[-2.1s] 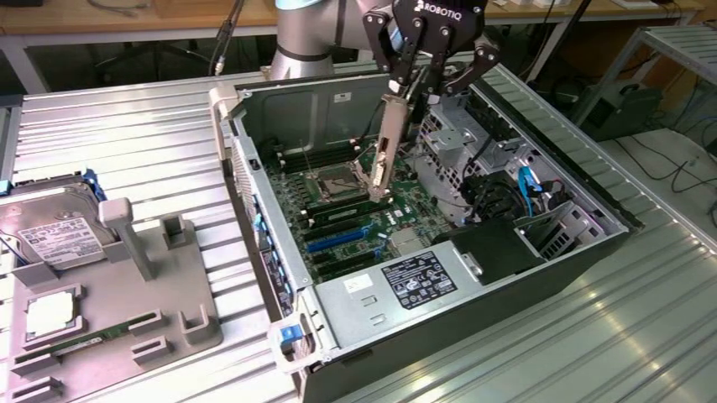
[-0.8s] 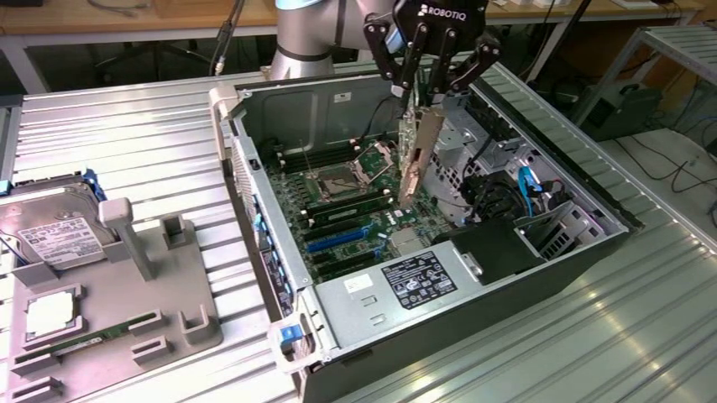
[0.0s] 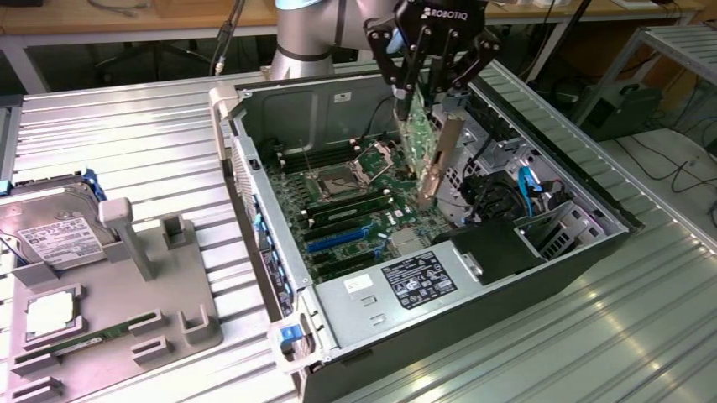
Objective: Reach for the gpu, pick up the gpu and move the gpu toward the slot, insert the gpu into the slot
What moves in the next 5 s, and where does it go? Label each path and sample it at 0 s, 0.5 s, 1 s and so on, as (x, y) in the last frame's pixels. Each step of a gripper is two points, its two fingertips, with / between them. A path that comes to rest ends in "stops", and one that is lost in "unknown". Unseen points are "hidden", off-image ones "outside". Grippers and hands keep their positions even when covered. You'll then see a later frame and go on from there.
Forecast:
green graphics card: (427, 139) (430, 138) (433, 137) (437, 137) (439, 135) (439, 132) (440, 130) (440, 130) (439, 132) (439, 134) (437, 137)

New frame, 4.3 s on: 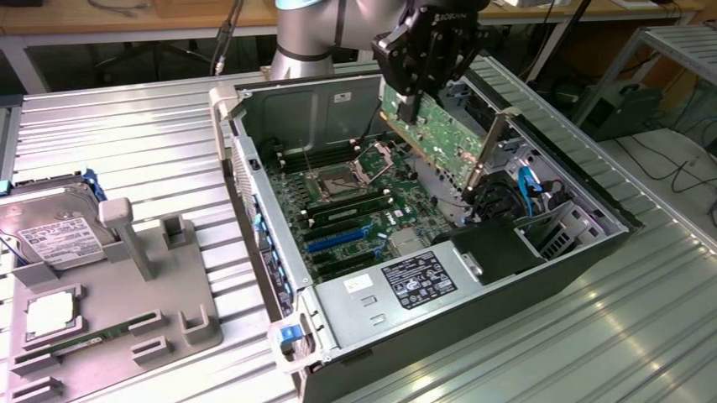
green graphics card: (439, 133) (438, 136) (436, 139) (435, 142) (431, 143) (428, 143) (425, 143) (419, 143) (414, 143) (409, 143) (403, 143)

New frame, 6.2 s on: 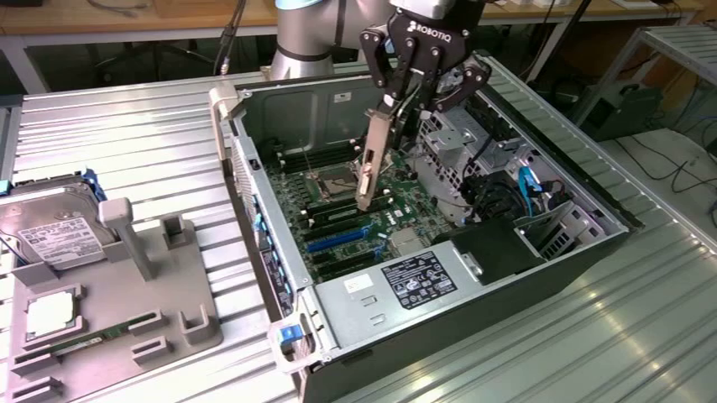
green graphics card: (389, 142) (384, 140) (379, 139) (375, 137) (373, 137) (371, 138) (369, 140) (366, 143) (364, 146) (361, 149) (358, 151)
gripper: (395, 124)/(410, 130) (394, 125)/(408, 132) (393, 125)/(407, 133) (393, 125)/(405, 133) (392, 125)/(404, 134) (391, 128)/(401, 137) (389, 134)/(398, 143) (387, 140)/(395, 150) (385, 145)/(392, 155) (377, 150)/(383, 160) (373, 148)/(380, 158)

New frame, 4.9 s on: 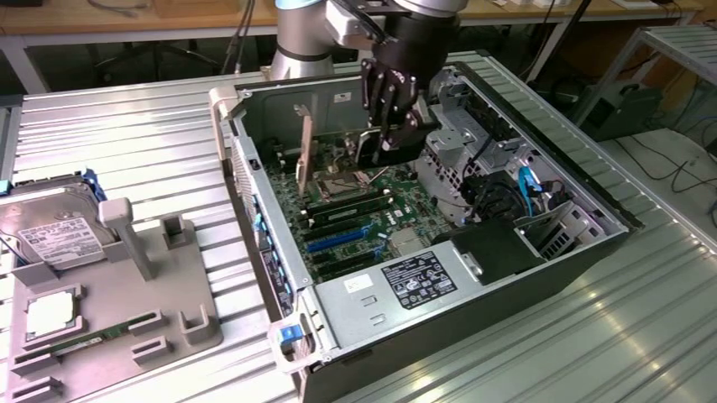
green graphics card: (360, 151) (358, 153) (358, 158) (357, 163) (355, 167) (353, 171) (352, 175) (353, 185) (349, 190) (347, 194) (347, 198)
gripper: (374, 149)/(381, 158) (372, 150)/(379, 159) (375, 151)/(382, 160) (374, 155)/(380, 165) (369, 161)/(376, 170) (367, 166)/(373, 176) (365, 170)/(372, 180) (367, 179)/(374, 189) (363, 185)/(369, 195) (361, 190)/(367, 200) (362, 198)/(368, 208)

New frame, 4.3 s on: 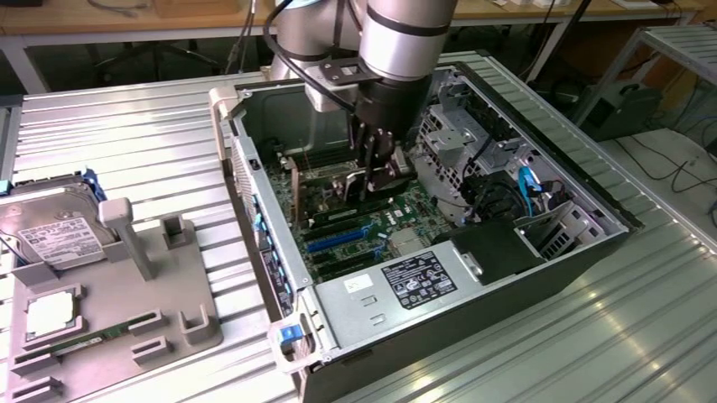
green graphics card: (347, 193) (347, 196) (347, 200) (346, 204) (343, 207) (340, 210) (337, 213) stops
gripper: (362, 188)/(368, 198) (363, 194)/(368, 204) (362, 199)/(368, 209) (359, 200)/(365, 210) (355, 203)/(361, 213) (353, 206)/(359, 216) (351, 209)/(357, 219) stops

